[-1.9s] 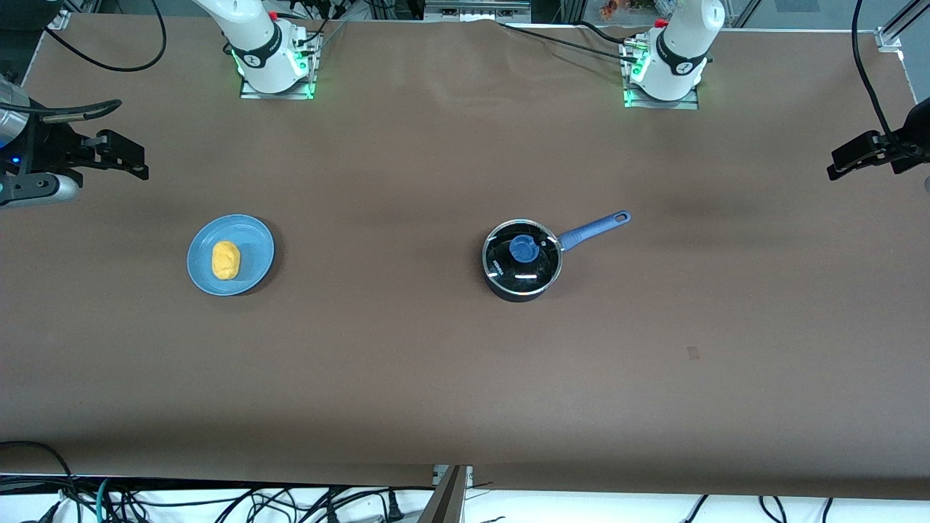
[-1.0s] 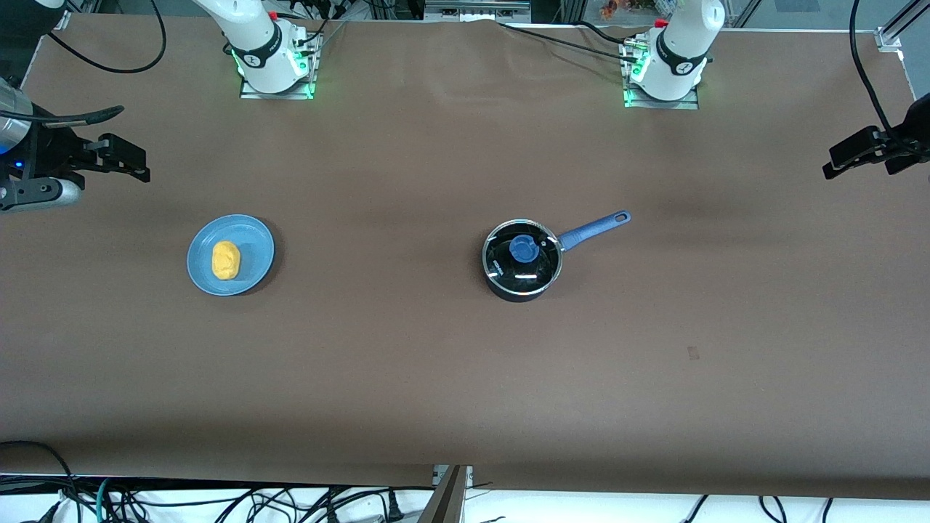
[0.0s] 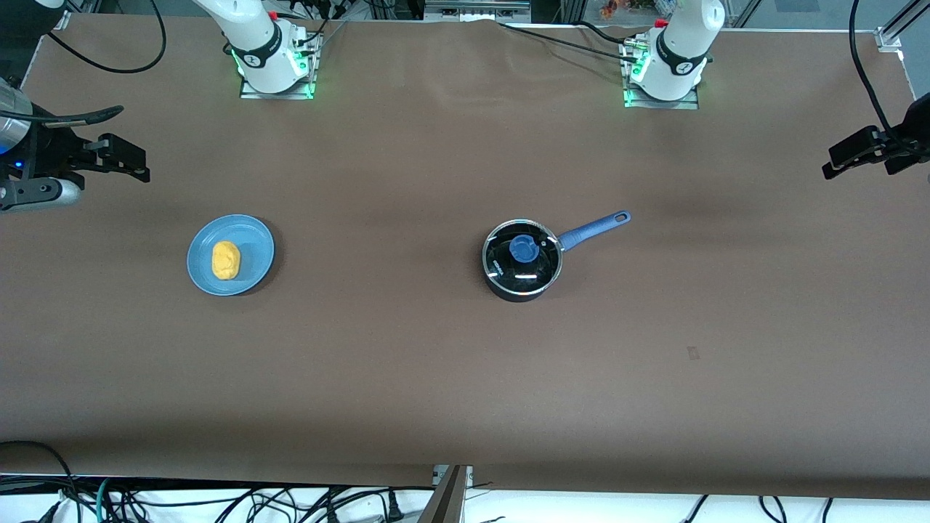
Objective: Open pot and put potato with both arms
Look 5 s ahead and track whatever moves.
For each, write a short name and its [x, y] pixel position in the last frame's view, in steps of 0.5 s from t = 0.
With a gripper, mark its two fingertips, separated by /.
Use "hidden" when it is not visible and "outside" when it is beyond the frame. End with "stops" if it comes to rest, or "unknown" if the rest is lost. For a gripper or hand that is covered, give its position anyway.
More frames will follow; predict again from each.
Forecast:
robot's left gripper: [827, 173]/[885, 168] [827, 174]/[886, 169] [828, 174]/[886, 168] [829, 175]/[887, 169] [756, 214]/[807, 205] [619, 250]/[663, 235] [534, 263]/[567, 236] [520, 280]/[545, 248] [511, 273]/[539, 243] [510, 265]/[536, 239] [513, 259]/[531, 242]
robot's right gripper: [85, 183]/[145, 176] [85, 184]/[145, 177] [85, 184]/[145, 177] [84, 184]/[143, 177] [84, 187]/[141, 181] [127, 224]/[177, 219] [170, 263]/[213, 260] [188, 259]/[227, 258] [199, 258]/[236, 257] [208, 259]/[239, 258] [213, 260]/[234, 260]

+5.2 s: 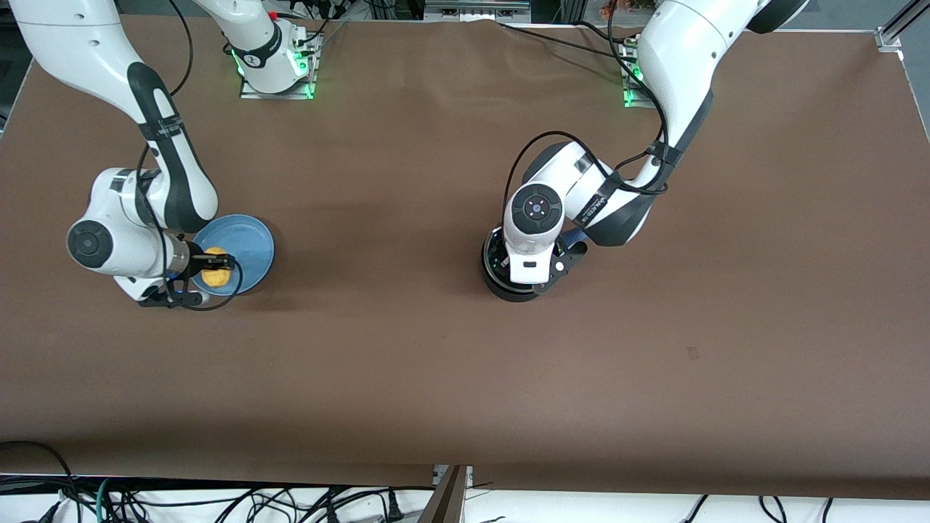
yellow potato: [215, 267] [273, 268] [387, 262] [472, 260] [507, 257] [515, 254] [523, 265] [533, 270] stops
glass lid with blue knob: [525, 256] [594, 262] [706, 273] [716, 257] [690, 244] [674, 243] stops
robot's left gripper: [516, 258]/[530, 244] [570, 264]/[587, 252] [694, 273]/[714, 264] [717, 258]/[737, 254] [679, 234]/[699, 231] [675, 242]/[713, 237] [733, 244]/[779, 237] [814, 224]/[868, 219] [826, 209]/[884, 204] [830, 208]/[890, 203] [821, 210]/[880, 206]
robot's right gripper: [207, 266]/[228, 266] [216, 272]/[240, 270] [361, 255]/[386, 258] [479, 253]/[502, 257] [511, 249]/[533, 252] [510, 248]/[531, 251] [496, 242]/[534, 248] [423, 251]/[469, 251] [273, 265]/[324, 256] [119, 236]/[177, 227] [59, 191]/[124, 186]

